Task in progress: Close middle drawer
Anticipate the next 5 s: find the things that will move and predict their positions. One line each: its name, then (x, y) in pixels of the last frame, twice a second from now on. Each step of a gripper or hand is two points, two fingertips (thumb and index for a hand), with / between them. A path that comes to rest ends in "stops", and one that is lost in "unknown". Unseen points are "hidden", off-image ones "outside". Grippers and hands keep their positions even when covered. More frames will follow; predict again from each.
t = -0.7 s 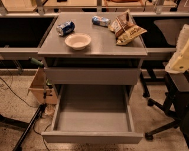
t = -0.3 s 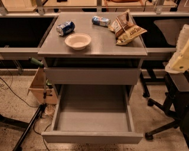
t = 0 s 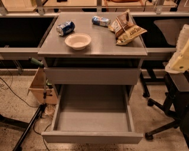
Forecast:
robot gripper: (173, 0)/(168, 70) (164, 5)/(160, 78) (153, 19)/(149, 90) (142, 37)/(138, 104) (135, 61)/(130, 122) (120, 91)/(113, 142) (108, 119)/(103, 150) (101, 140)/(97, 150) (100, 145)/(94, 150) (99, 142)/(93, 150) (100, 138)/(95, 148)

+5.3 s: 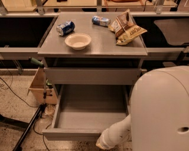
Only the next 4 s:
grey drawer: (92, 113) (92, 110) (93, 105) (93, 99) (93, 94) (93, 94) (93, 93) (93, 87) (93, 87)
robot gripper: (100, 136)/(97, 145) (101, 132)/(96, 146) (102, 123)/(96, 145) (103, 114)/(95, 138) (101, 108)/(96, 120) (101, 105)/(96, 113) (100, 103)/(96, 109) (98, 97)/(92, 115) (99, 96)/(93, 117)
human hand: outside outside outside outside (0, 119)/(3, 122) (0, 110)/(11, 113) (0, 103)/(16, 106) (0, 115)/(16, 119) (0, 118)/(17, 122)

